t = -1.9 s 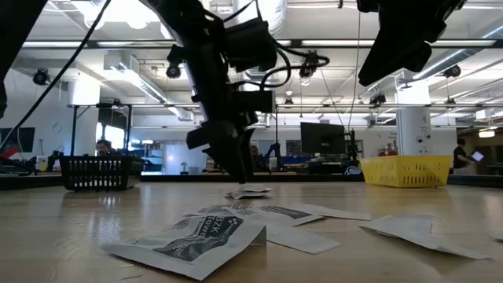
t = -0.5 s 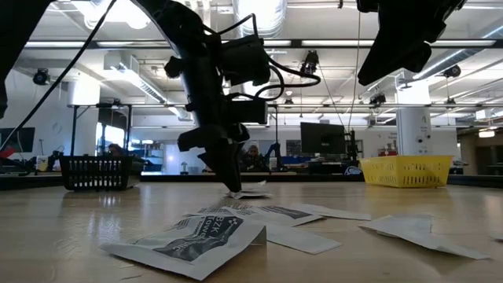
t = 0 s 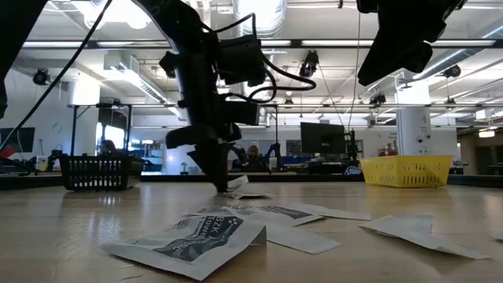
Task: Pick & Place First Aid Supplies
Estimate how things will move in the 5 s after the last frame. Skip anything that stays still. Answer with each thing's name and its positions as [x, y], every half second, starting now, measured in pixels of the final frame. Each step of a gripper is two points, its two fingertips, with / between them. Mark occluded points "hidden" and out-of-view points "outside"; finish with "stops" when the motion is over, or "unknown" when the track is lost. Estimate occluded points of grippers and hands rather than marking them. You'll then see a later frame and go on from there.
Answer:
small white wipe packet: [234, 185] [210, 132] [215, 112] [220, 91] [231, 82] [244, 79] [257, 77] [276, 86] [295, 98] [318, 105] [354, 99]
robot's left gripper: [221, 189]/[221, 189] [202, 136]/[202, 136] [173, 98]/[173, 98] [200, 96]/[200, 96] [234, 82]/[234, 82] [251, 86]/[251, 86] [250, 83]/[250, 83] [250, 84]/[250, 84] [246, 89]/[243, 96] [231, 101]/[230, 107] [228, 101]/[228, 107]
robot's right gripper: [361, 80]/[362, 84] [361, 82]/[362, 85] [361, 81]/[362, 85] [342, 73]/[343, 76] [298, 22]/[299, 34] [265, 37]/[270, 50] [256, 66]/[262, 75] [260, 75]/[260, 75] [274, 95]/[274, 95] [319, 105]/[319, 105] [356, 97]/[356, 97]

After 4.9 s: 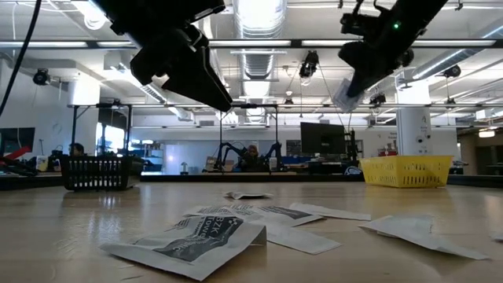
small white wipe packet: [348, 96] [379, 112] [388, 133] [396, 149] [397, 154] stops
robot's left gripper: [228, 102]/[228, 108] [228, 101]/[227, 107] [227, 102]/[227, 108] [227, 102]/[227, 107] [227, 102]/[227, 107] [224, 104]/[223, 111] [216, 113]/[209, 115] [213, 119]/[206, 122] [238, 113]/[227, 117] [243, 92]/[233, 94] [247, 153]/[238, 156]
robot's right gripper: [349, 96]/[349, 96] [380, 113]/[380, 113] [393, 132]/[393, 132] [395, 150]/[395, 150] [394, 150]/[395, 150] [393, 142]/[399, 143] [383, 100]/[389, 103] [386, 90]/[390, 94] [370, 91]/[374, 95] [370, 96]/[373, 99] [370, 95]/[373, 99]

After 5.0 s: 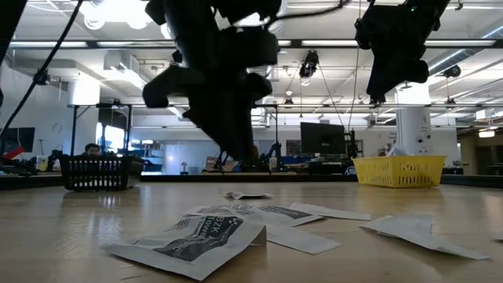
small white wipe packet: [248, 195] [248, 195] [247, 195] [242, 196] [228, 195] [225, 177] [230, 121] [238, 67] [250, 38] [263, 38] [281, 60]
robot's left gripper: [247, 153]/[238, 156] [234, 188]/[223, 193] [231, 202]/[221, 206] [221, 207]/[220, 207] [213, 194]/[213, 194] [209, 182]/[209, 182] [221, 114]/[221, 114] [226, 54]/[226, 54] [240, 15]/[240, 15] [245, 5]/[245, 5] [254, 23]/[254, 23]
robot's right gripper: [370, 95]/[373, 99] [370, 96]/[372, 99] [367, 94]/[370, 98] [367, 94]/[369, 97] [370, 91]/[373, 94] [388, 103]/[388, 107] [377, 70]/[376, 77] [329, 36]/[323, 47] [283, 24]/[272, 35] [272, 24]/[264, 33] [271, 38]/[271, 38]

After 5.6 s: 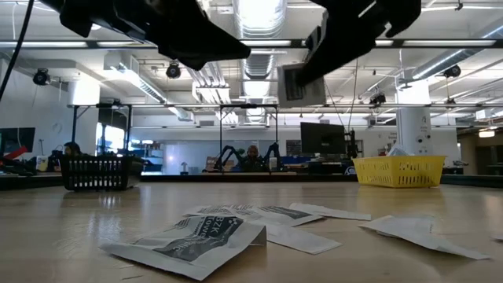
small white wipe packet: [302, 85] [334, 102] [357, 100] [383, 115] [399, 134] [399, 135] [398, 146] hidden hidden hidden hidden
robot's left gripper: [248, 54]/[248, 54] [243, 71]/[242, 66] [243, 72]/[240, 67] [243, 72]/[240, 67] [243, 72]/[241, 67] [243, 72]/[241, 66] [243, 72]/[240, 66] [243, 72]/[240, 66] [235, 80]/[232, 75] [212, 89]/[205, 84] [166, 97]/[156, 89]
robot's right gripper: [297, 83]/[297, 83] [330, 102]/[330, 102] [351, 96]/[351, 96] [379, 112]/[379, 112] [404, 144]/[404, 144] [392, 130]/[393, 130] [396, 140]/[397, 140] [389, 134]/[396, 135] [375, 108]/[379, 112] [385, 69]/[385, 76] [392, 36]/[390, 45]

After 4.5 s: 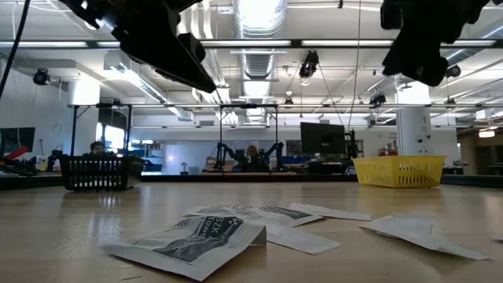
robot's left gripper: [212, 89]/[205, 84] [166, 97]/[156, 89] [117, 123]/[104, 117] [84, 140]/[71, 137] [56, 139]/[37, 134] [5, 137]/outside outside stops
robot's right gripper: [385, 69]/[385, 76] [392, 36]/[390, 45] [377, 36]/[374, 45] [400, 66]/[394, 71] [404, 69]/[391, 76] [348, 134]/[338, 137] [304, 159]/[302, 159] [309, 193]/[307, 191] [322, 210]/[320, 207] [313, 199]/[313, 198] [316, 225]/[316, 223]

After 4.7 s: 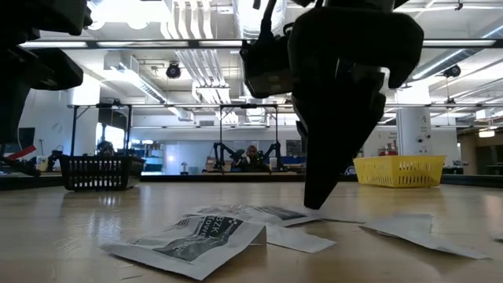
white wrapped bandage: [327, 214] [335, 211] [343, 208] [298, 120] [266, 79] [242, 46] [243, 46] [241, 47] [239, 47] [239, 50] [225, 59]
robot's left gripper: outside outside [5, 138]/outside [126, 88]/[122, 78] [188, 39]/[193, 26] [201, 50]/[209, 38] [216, 43]/[228, 25] [221, 43]/[229, 32] [228, 33]/[228, 33] [229, 31]/[229, 31] [222, 40]/[222, 40]
robot's right gripper: [311, 207]/[312, 206] [317, 228]/[317, 227] [328, 198]/[328, 198] [290, 106]/[290, 106] [248, 44]/[248, 44] [242, 38]/[242, 38] [242, 36]/[242, 36] [240, 33]/[240, 33] [239, 33]/[240, 33] [238, 32]/[241, 34] [254, 32]/[261, 36]

